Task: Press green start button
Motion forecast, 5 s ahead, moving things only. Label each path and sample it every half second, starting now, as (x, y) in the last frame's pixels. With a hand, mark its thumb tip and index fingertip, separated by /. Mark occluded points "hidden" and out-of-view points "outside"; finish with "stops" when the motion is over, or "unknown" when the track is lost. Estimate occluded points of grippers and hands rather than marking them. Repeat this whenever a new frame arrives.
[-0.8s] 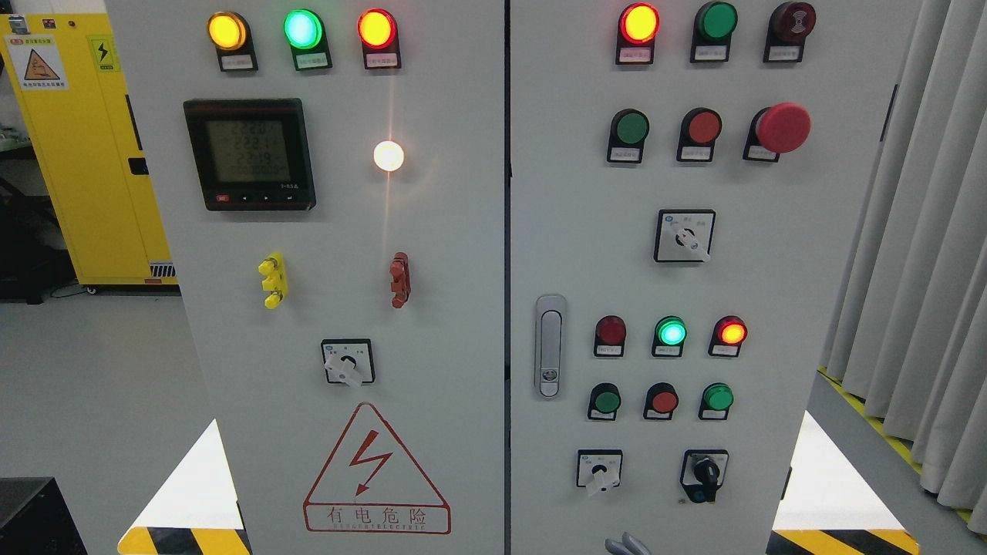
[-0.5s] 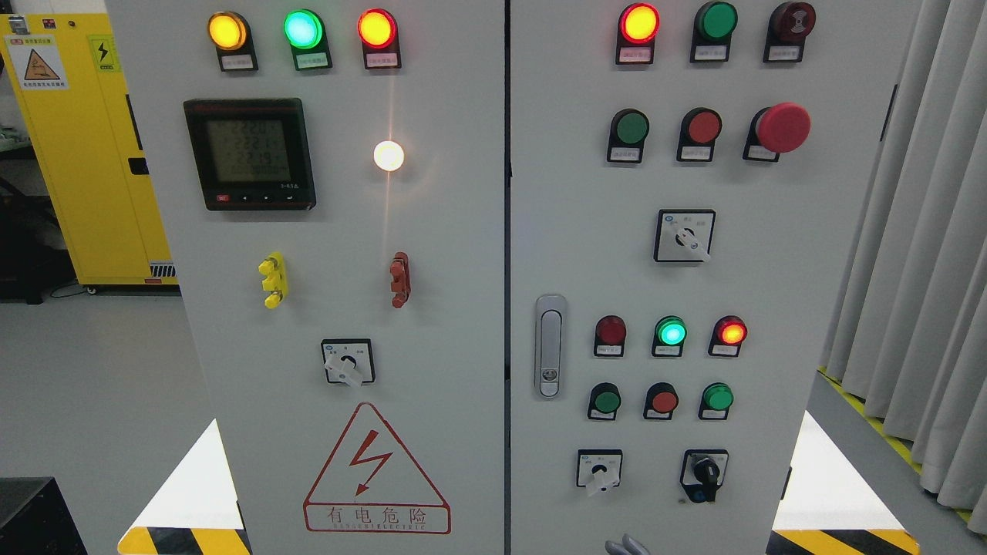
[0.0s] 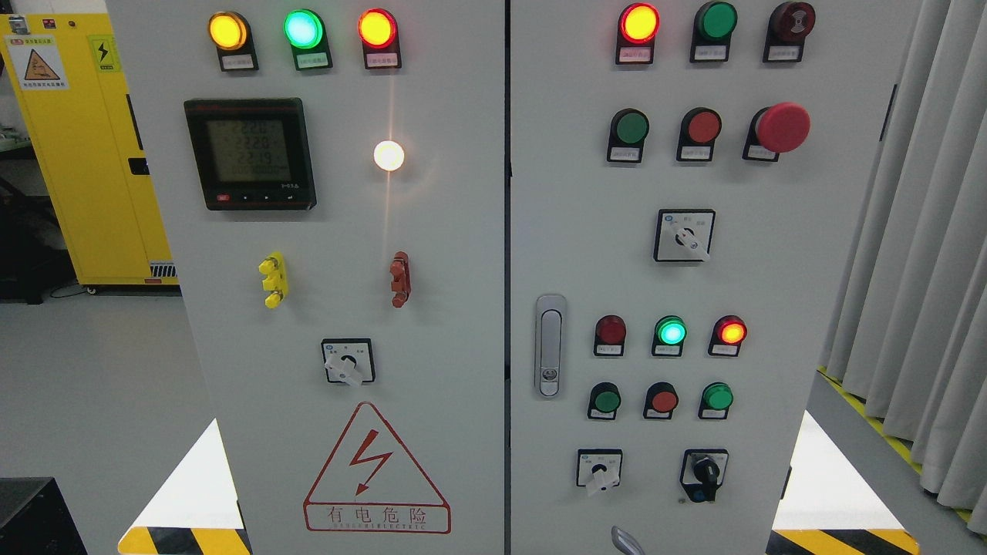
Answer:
silver robot hand: (612, 553)/(614, 527) (609, 553)/(595, 497) (612, 518)/(603, 451) (613, 486)/(608, 412) (610, 482)/(603, 404) (609, 480)/(602, 404) (608, 478)/(602, 404) (610, 475)/(603, 403) (612, 473)/(605, 403) (616, 472)/(608, 404) (622, 472)/(614, 409)

